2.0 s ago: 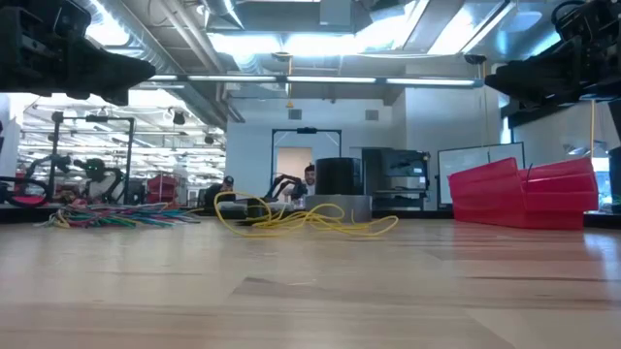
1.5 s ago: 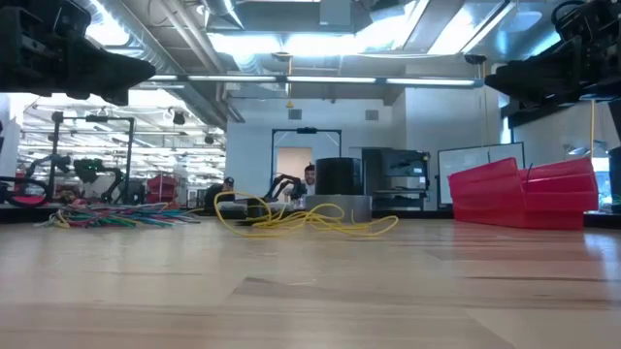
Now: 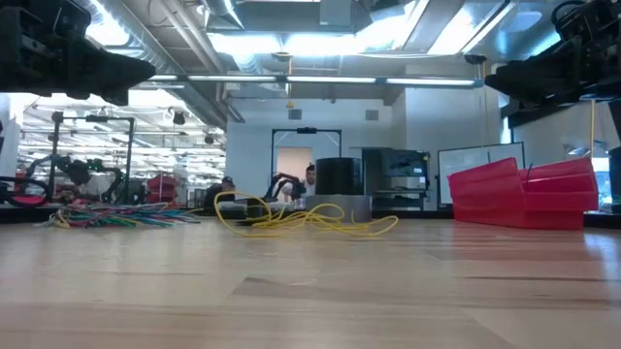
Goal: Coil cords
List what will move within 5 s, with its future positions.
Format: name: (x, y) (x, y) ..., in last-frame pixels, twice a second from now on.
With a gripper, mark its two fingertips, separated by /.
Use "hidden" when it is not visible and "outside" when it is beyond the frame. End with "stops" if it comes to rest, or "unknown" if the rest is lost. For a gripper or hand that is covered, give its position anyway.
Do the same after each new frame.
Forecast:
black spool: (255, 212) (255, 212) (255, 212) (255, 212) (255, 212) (255, 212) (255, 212) (254, 192) (251, 158) (249, 124) (249, 118)
robot's left gripper: (154, 73)/(151, 70) (154, 73)/(151, 70) (154, 73)/(151, 70) (155, 59)/(151, 57) (169, 53)/(168, 51) (203, 82)/(203, 82) (209, 94)/(209, 95) (209, 92)/(209, 93) (210, 90)/(210, 91) (230, 82)/(229, 82) (242, 94)/(241, 96)
robot's right gripper: (494, 75)/(484, 82) (494, 75)/(484, 82) (494, 75)/(484, 82) (496, 72)/(484, 81) (482, 26)/(476, 40) (368, 95)/(370, 94) (281, 193)/(279, 179) (271, 196)/(269, 184) (266, 183)/(266, 183) (265, 104)/(265, 104) (267, 102)/(267, 102)

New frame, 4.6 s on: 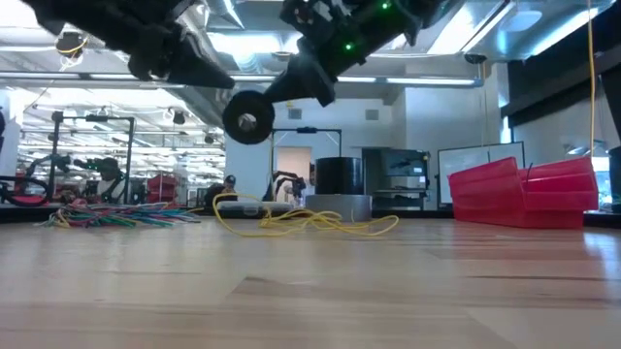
black spool: (248, 117) (249, 118) (250, 119) (244, 87) (238, 68) (238, 69) (238, 70) (238, 70) (238, 69) (258, 37) (268, 41)
robot's left gripper: (237, 84)/(236, 85) (242, 95)/(241, 97) (243, 106)/(243, 106) (232, 69)/(232, 69) (224, 59)/(224, 59) (224, 60)/(224, 60) (224, 60)/(224, 60) (224, 60)/(224, 60) (225, 60)/(225, 60) (247, 32)/(247, 32) (255, 34)/(255, 34)
robot's right gripper: (264, 99)/(264, 99) (267, 102)/(267, 102) (262, 96)/(262, 96) (324, 88)/(327, 84) (286, 102)/(292, 102) (285, 111)/(286, 111) (287, 119)/(288, 119) (290, 120)/(296, 121) (291, 130)/(291, 130) (275, 132)/(275, 132) (264, 111)/(264, 111)

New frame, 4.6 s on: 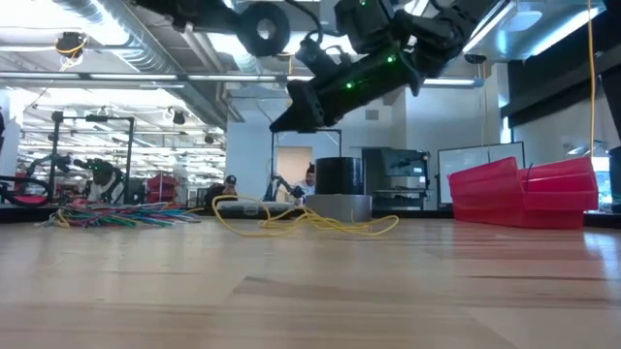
black spool: (263, 29) (270, 44) (253, 47) (230, 95) (242, 111) (271, 91) (251, 77) (244, 71) (246, 68) (247, 65) (247, 63)
robot's left gripper: (249, 26)/(249, 26) (254, 42)/(254, 42) (236, 48)/(236, 48) (219, 87)/(219, 87) (232, 100)/(232, 100) (258, 84)/(258, 84) (230, 61)/(230, 61) (227, 73)/(227, 73) (230, 68)/(230, 68) stops
robot's right gripper: (274, 128)/(274, 128) (264, 113)/(264, 113) (298, 153)/(298, 152) (314, 124)/(315, 124) (272, 72)/(272, 72) (242, 79)/(242, 79) (277, 121)/(277, 121) (287, 103)/(287, 103) (294, 119)/(302, 115) (249, 146)/(256, 145) (222, 140)/(229, 139)

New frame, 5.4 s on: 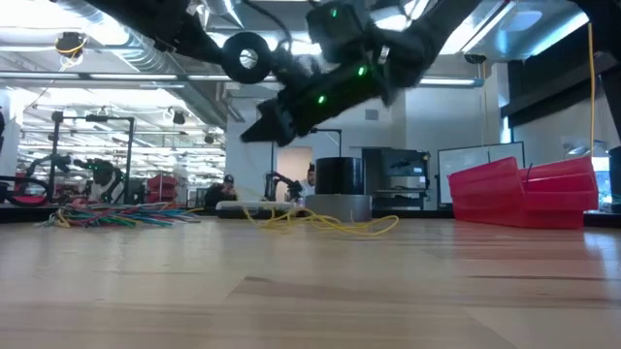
black spool: (246, 58) (243, 67) (253, 73) (262, 75) (265, 77) (263, 79) (270, 82) (266, 62) (260, 48) (253, 37) (247, 28)
yellow cord: (302, 207) (310, 207) (314, 202) (314, 200) (325, 198) (327, 200) (318, 204) (315, 203) (316, 201) stops
robot's left gripper: (231, 61)/(231, 61) (227, 68)/(227, 68) (239, 74)/(239, 74) (247, 79)/(247, 79) (247, 88)/(247, 88) (248, 86)/(248, 86) (258, 90)/(258, 90) (255, 68)/(255, 68) (258, 55)/(258, 55) (255, 45)/(255, 45) (237, 46)/(237, 46)
robot's right gripper: (246, 139)/(247, 138) (295, 114)/(296, 114) (300, 59)/(300, 59) (291, 44)/(291, 45) (290, 58)/(291, 59) (282, 61)/(283, 61) (258, 46)/(258, 46) (245, 78)/(246, 78) (229, 32)/(230, 33) (250, 79)/(250, 79) (260, 74)/(261, 74)

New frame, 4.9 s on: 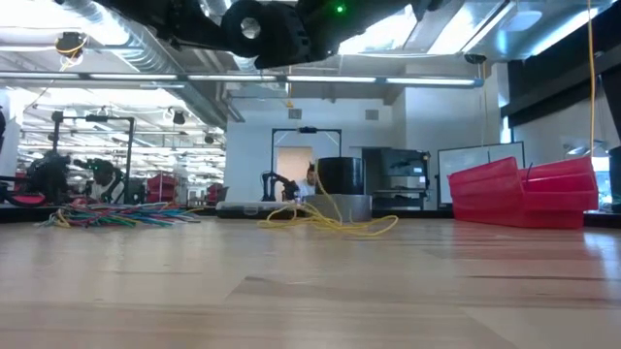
black spool: (247, 28) (247, 28) (246, 27) (245, 29) (242, 39) (236, 58) (239, 87) (243, 102) stops
robot's left gripper: (235, 42)/(235, 42) (236, 46)/(236, 46) (236, 46)/(236, 46) (236, 45)/(236, 45) (232, 54)/(232, 54) (222, 72)/(222, 72) (225, 98)/(225, 98) (228, 107)/(228, 107) stops
robot's right gripper: (262, 71)/(262, 70) (284, 95)/(291, 88) (243, 128)/(250, 126) (252, 128)/(253, 128) (293, 118)/(294, 118) (302, 125)/(302, 125) (318, 122)/(318, 122) (320, 118)/(321, 118) (317, 114)/(317, 114) (316, 112)/(316, 112) (309, 99)/(309, 99)

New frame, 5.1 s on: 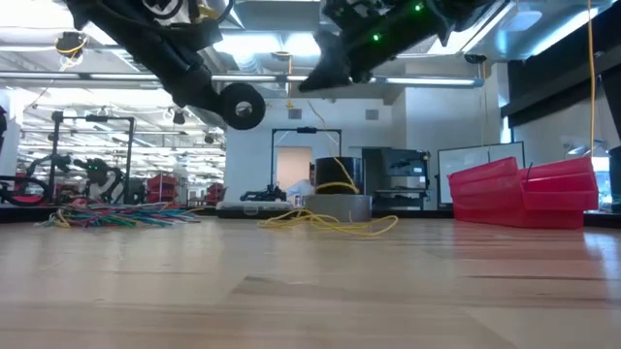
black spool: (242, 106) (260, 90) (272, 73) (259, 56) (253, 48) (252, 47) (252, 47) (252, 47) (252, 47) (240, 71) (233, 84)
yellow cord: (327, 202) (315, 204) (307, 206) (315, 203) (321, 199) (293, 203) (274, 207) (274, 207) (274, 207) (297, 207) (310, 207)
robot's left gripper: (230, 110)/(230, 110) (260, 103)/(260, 103) (255, 71)/(255, 71) (239, 62)/(239, 62) (241, 60)/(241, 60) (239, 61)/(239, 61) (240, 60)/(240, 60) (240, 60)/(240, 60) (239, 61)/(239, 61) (227, 68)/(227, 68) (225, 111)/(225, 111)
robot's right gripper: (300, 88)/(300, 88) (265, 73)/(266, 73) (257, 94)/(257, 94) (269, 100)/(269, 99) (271, 89)/(276, 87) (300, 74)/(305, 74) (250, 97)/(255, 104) (214, 96)/(219, 103) (216, 110)/(216, 110) (274, 134)/(275, 133) (293, 102)/(293, 102)

